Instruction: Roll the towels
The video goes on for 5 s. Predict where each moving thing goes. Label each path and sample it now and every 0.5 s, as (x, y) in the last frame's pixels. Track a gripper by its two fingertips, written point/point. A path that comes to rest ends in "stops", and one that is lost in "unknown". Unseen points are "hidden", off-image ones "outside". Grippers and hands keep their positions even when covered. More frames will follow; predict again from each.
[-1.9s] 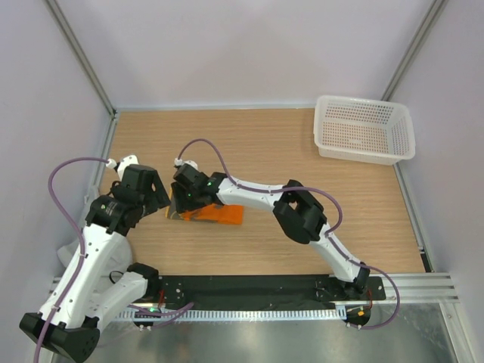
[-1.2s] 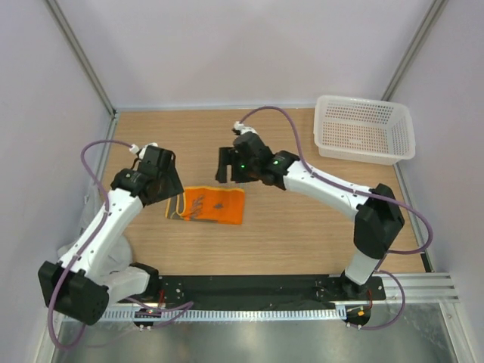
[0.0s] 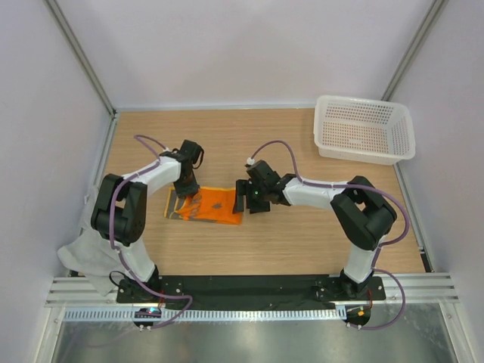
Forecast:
robot's left gripper: (185, 197)/(190, 196) (178, 184)/(184, 183) (173, 190)/(181, 188) (192, 203)/(196, 202) (184, 212)/(188, 210) (168, 211)/(180, 207) (202, 193)/(214, 193) (233, 209)/(244, 211) (236, 218)/(244, 219) (236, 221)/(236, 221) (230, 224)/(230, 224)
robot's right gripper: (234, 212)/(251, 212) (233, 212)/(248, 212) (242, 215)/(258, 215) (226, 214)/(229, 215) (230, 226)/(232, 227) (238, 230)/(242, 231) (265, 217)/(274, 218) (279, 212)/(287, 214) (281, 216)/(289, 219) (280, 218)/(288, 221) (251, 206)/(262, 213)

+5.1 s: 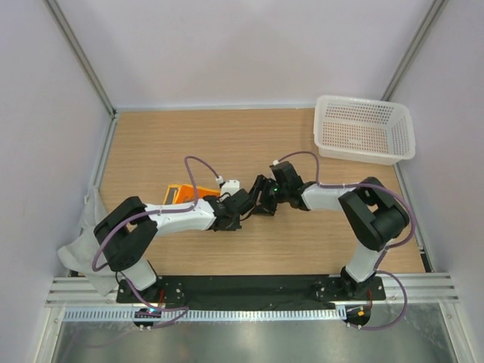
robot's left gripper: (230, 224)/(231, 224) (230, 223)/(230, 223) (230, 223)/(230, 223) (230, 224)/(231, 224) (233, 223)/(233, 223) (233, 215)/(233, 215) (222, 221)/(222, 221) (217, 224)/(217, 224) (216, 223)/(216, 222) (203, 211)/(210, 209) (218, 219)/(227, 219)
robot's right gripper: (241, 205)/(251, 212) (228, 206)/(232, 209) (236, 201)/(237, 202) (244, 183)/(252, 188) (259, 176)/(268, 180) (252, 187)/(261, 191) (228, 194)/(235, 195) (216, 197)/(220, 198) (218, 204)/(221, 205) stops

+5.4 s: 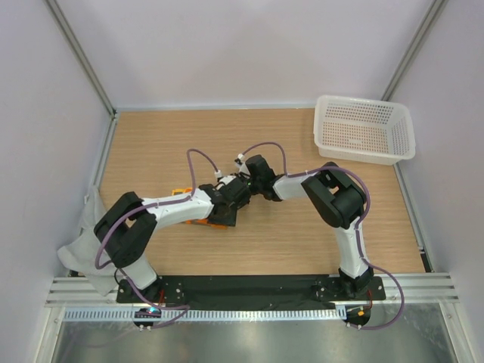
orange and grey towel: (200, 208) (203, 207) (204, 206) (204, 206) (205, 206) (207, 206) (215, 208) (213, 209) (208, 209) (204, 210) (200, 211)
robot's left gripper: (217, 222)/(229, 223) (223, 221)/(227, 222) (224, 222)/(226, 222) (225, 221)/(226, 221) (225, 220)/(227, 220) (228, 219)/(229, 219) (235, 223)/(237, 223) (231, 224)/(232, 223) (229, 217)/(230, 216) (223, 222)/(224, 221) (215, 222)/(215, 221)
robot's right gripper: (219, 204)/(222, 205) (222, 203)/(224, 204) (226, 202)/(228, 204) (230, 195)/(232, 197) (242, 180)/(245, 182) (258, 176)/(265, 178) (269, 189)/(279, 192) (271, 192)/(281, 195) (260, 192)/(272, 196) (227, 200)/(238, 202) (215, 199)/(226, 200)

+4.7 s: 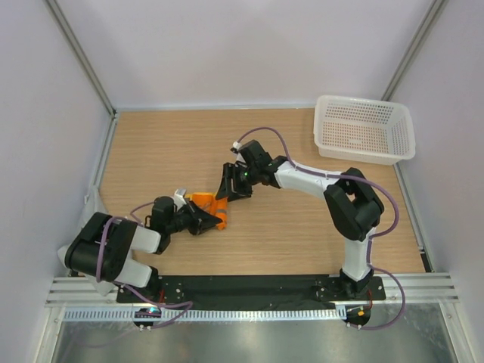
orange and grey towel: (202, 210) (198, 211) (198, 209) (203, 210) (208, 211) (214, 212) (218, 214) (221, 217) stops
robot's left gripper: (220, 221)/(221, 220) (211, 225)/(212, 224) (211, 221)/(211, 219) (211, 220)/(211, 219) (205, 221)/(208, 216) (210, 216)/(218, 214) (230, 220)/(243, 222) (229, 227)/(241, 230) (236, 229)/(248, 232) stops
robot's right gripper: (218, 198)/(228, 199) (213, 198)/(224, 200) (215, 207)/(226, 208) (214, 210)/(215, 210) (224, 213)/(224, 213) (233, 217)/(234, 217) (236, 219)/(237, 219) (240, 222)/(241, 222) (240, 220)/(240, 220) (240, 219)/(240, 219) (241, 215)/(241, 216)

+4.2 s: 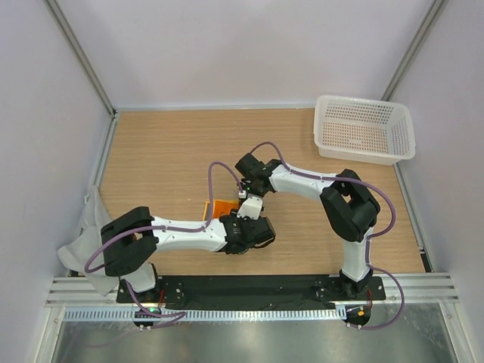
orange and grey towel: (223, 218) (223, 216) (224, 215) (223, 214) (220, 213) (217, 211) (212, 213) (206, 214) (204, 215) (204, 215) (204, 211)
robot's left gripper: (234, 230)/(247, 234) (234, 229)/(245, 232) (241, 228)/(242, 228) (232, 229)/(233, 229) (228, 225)/(229, 225) (223, 223)/(223, 222) (214, 224)/(214, 224) (207, 230)/(208, 230) (203, 230)/(203, 230) (202, 231)/(202, 231) (198, 234)/(201, 228)
robot's right gripper: (239, 220)/(240, 220) (240, 218)/(240, 218) (241, 215)/(241, 215) (237, 218)/(247, 219) (233, 203)/(244, 204) (227, 211)/(238, 212) (221, 213)/(233, 216) (213, 213)/(225, 215) (207, 216)/(218, 218) (202, 218)/(211, 219) (202, 218)/(204, 218)

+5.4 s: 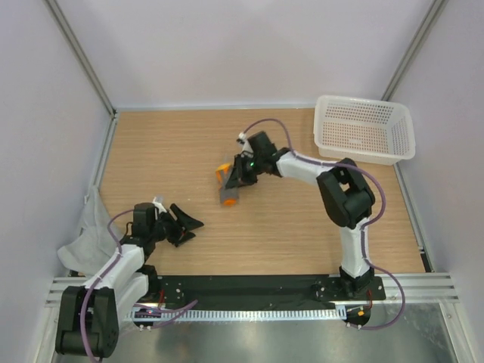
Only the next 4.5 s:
orange and grey towel: (228, 184) (332, 100) (333, 130) (335, 133) (335, 132) (335, 132) (336, 132) (337, 133) stops
robot's left gripper: (195, 234)/(202, 223) (204, 230)/(212, 223) stops
robot's right gripper: (229, 186)/(231, 186) (329, 104)/(331, 105) (330, 137)/(331, 139) (333, 140)/(336, 143) (330, 136)/(340, 146) (334, 118)/(347, 131) (338, 114)/(353, 127) (327, 126)/(343, 137) (331, 128)/(347, 138) (334, 130)/(338, 133)

